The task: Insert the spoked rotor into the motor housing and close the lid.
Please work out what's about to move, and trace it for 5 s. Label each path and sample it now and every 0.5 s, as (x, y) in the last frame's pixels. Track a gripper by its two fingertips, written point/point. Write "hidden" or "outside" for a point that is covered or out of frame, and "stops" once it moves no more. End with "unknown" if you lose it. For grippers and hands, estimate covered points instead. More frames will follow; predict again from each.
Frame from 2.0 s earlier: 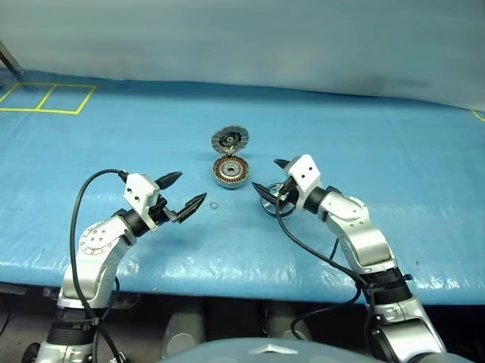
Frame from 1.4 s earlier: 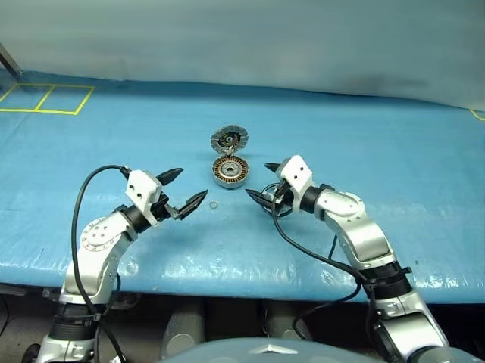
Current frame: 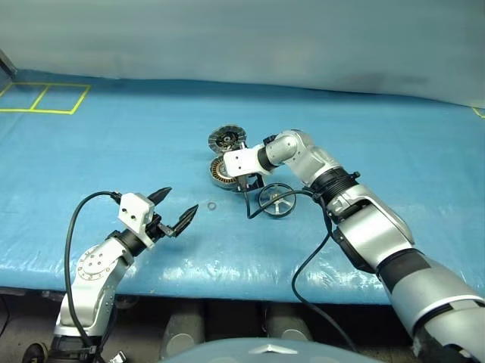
round motor housing with attached lid: (227, 158) (227, 158) (229, 164) (233, 179) (233, 191) (230, 192) (230, 191) stops
left gripper: (172, 188)/(199, 204) (172, 187)/(199, 204) (171, 188)/(198, 205) (170, 187)/(197, 205) (167, 188)/(193, 206) (167, 190)/(190, 209) (180, 192)/(199, 211) (191, 192)/(207, 213) (201, 193)/(214, 214) (207, 195)/(216, 213) (208, 198)/(214, 211)
right gripper: (232, 160)/(232, 191) (230, 166)/(233, 194) (231, 178)/(232, 197) (235, 193)/(233, 211) (224, 196)/(219, 222) (213, 187)/(206, 221) (226, 188)/(217, 219) (227, 186)/(216, 216) (229, 183)/(216, 212) (230, 181)/(217, 210) (232, 179)/(218, 209)

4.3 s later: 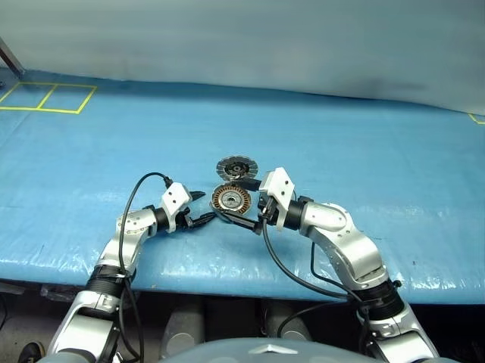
round motor housing with attached lid: (233, 190) (233, 189) (233, 189) (231, 190) (232, 190) (231, 190) (231, 191) (233, 191) (235, 188) (243, 175) (241, 172)
left gripper: (206, 194)/(217, 214) (208, 197)/(215, 212) (209, 200)/(213, 209) (206, 203)/(209, 209) (205, 200)/(208, 205) (203, 201)/(207, 205) (199, 207)/(202, 213) stops
right gripper: (230, 182)/(217, 211) (231, 180)/(218, 210) (232, 178)/(219, 208) (230, 177)/(217, 207) (228, 177)/(216, 208) (233, 191)/(223, 223) (234, 191)/(235, 221) (233, 205)/(237, 223) (236, 200)/(239, 219) (242, 187)/(246, 206) (241, 177)/(240, 212)

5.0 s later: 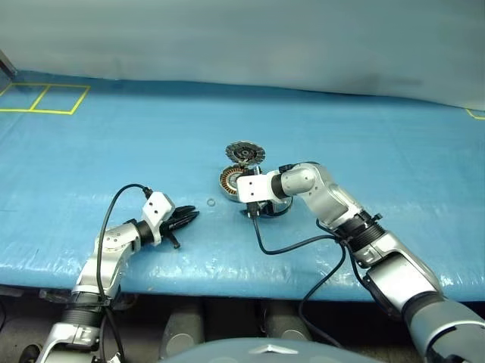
left gripper: (196, 207)/(200, 212) (211, 198)/(214, 203) (214, 196)/(217, 201) (213, 196)/(217, 203) (212, 196)/(217, 203) (210, 193)/(215, 200) (206, 193)/(211, 199) (202, 194)/(208, 200) (203, 191)/(213, 202) (207, 189)/(216, 201) (207, 195)/(212, 203)
right gripper: (241, 177)/(240, 212) (232, 172)/(222, 208) (233, 171)/(222, 206) (233, 171)/(223, 206) (233, 171)/(223, 206) (233, 171)/(223, 207) (233, 172)/(222, 207) (231, 174)/(221, 210) stops

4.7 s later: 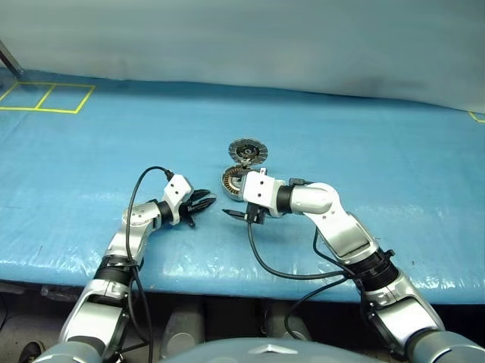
round motor housing with attached lid: (242, 171) (241, 171) (240, 171) (239, 171) (237, 175) (227, 190) (220, 200) (217, 202) (220, 200) stops
small metal washer: (212, 197) (206, 203) (200, 210) (193, 214) (188, 216) (186, 218) (182, 219) (187, 211) (198, 200) (213, 200) (218, 205)
left gripper: (211, 191)/(216, 199) (205, 198)/(210, 205) (199, 205)/(204, 212) (192, 209)/(197, 216) (187, 212)/(193, 218) (185, 213)/(191, 219) (180, 214)/(187, 220) (185, 207)/(192, 213) (197, 196)/(202, 202) (214, 195)/(218, 202) (218, 199)/(222, 208)
right gripper: (232, 175)/(222, 209) (233, 176)/(227, 211) (234, 178)/(231, 212) (235, 181)/(235, 208) (236, 187)/(238, 207) (229, 204)/(231, 223) (221, 211)/(222, 234) (223, 204)/(218, 235) (235, 198)/(227, 229) (251, 204)/(240, 229) (254, 205)/(242, 229)

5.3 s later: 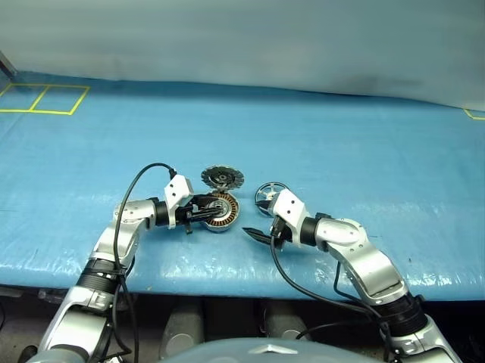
left gripper: (218, 198)/(224, 210) (217, 197)/(222, 209) (217, 201)/(222, 212) (211, 193)/(214, 199) (219, 195)/(221, 198) (220, 201)/(222, 204) (219, 202)/(221, 206) (220, 203)/(222, 206) (218, 203)/(221, 207) (217, 191)/(219, 194) (214, 202)/(216, 205)
right gripper: (255, 203)/(242, 228) (252, 201)/(239, 226) (253, 200)/(241, 225) (252, 200)/(240, 225) (252, 200)/(239, 225) (252, 200)/(239, 225) (252, 201)/(239, 226) (251, 201)/(239, 225) (252, 200)/(239, 224) (248, 197)/(236, 222) (261, 191)/(249, 209)

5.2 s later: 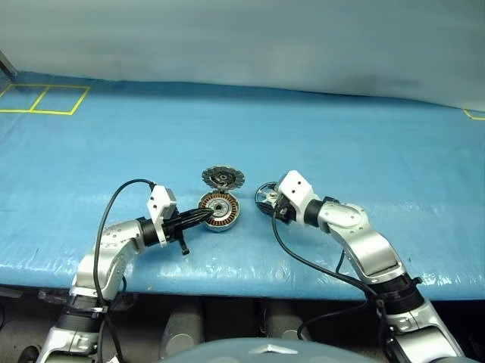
spoked metal rotor: (272, 199) (275, 199) (277, 199) (262, 194) (235, 193) (227, 202) (225, 206) (222, 208) (218, 209) stops
left gripper: (212, 209)/(214, 212) (210, 212)/(211, 214) (208, 212)/(209, 215) (203, 213)/(205, 216) (200, 215)/(202, 217) (201, 216)/(203, 218) (202, 218)/(204, 221) (201, 220)/(203, 222) (200, 222)/(201, 224) (198, 224)/(199, 226) (197, 225)/(199, 227)
right gripper: (268, 189)/(256, 203) (276, 194)/(266, 205) (280, 197)/(272, 207) (267, 191)/(260, 201) (243, 188)/(236, 200) (235, 196)/(230, 209) (231, 198)/(228, 211) (228, 199)/(225, 208) (224, 199)/(222, 205) (223, 204)/(221, 207) (222, 205)/(221, 208)

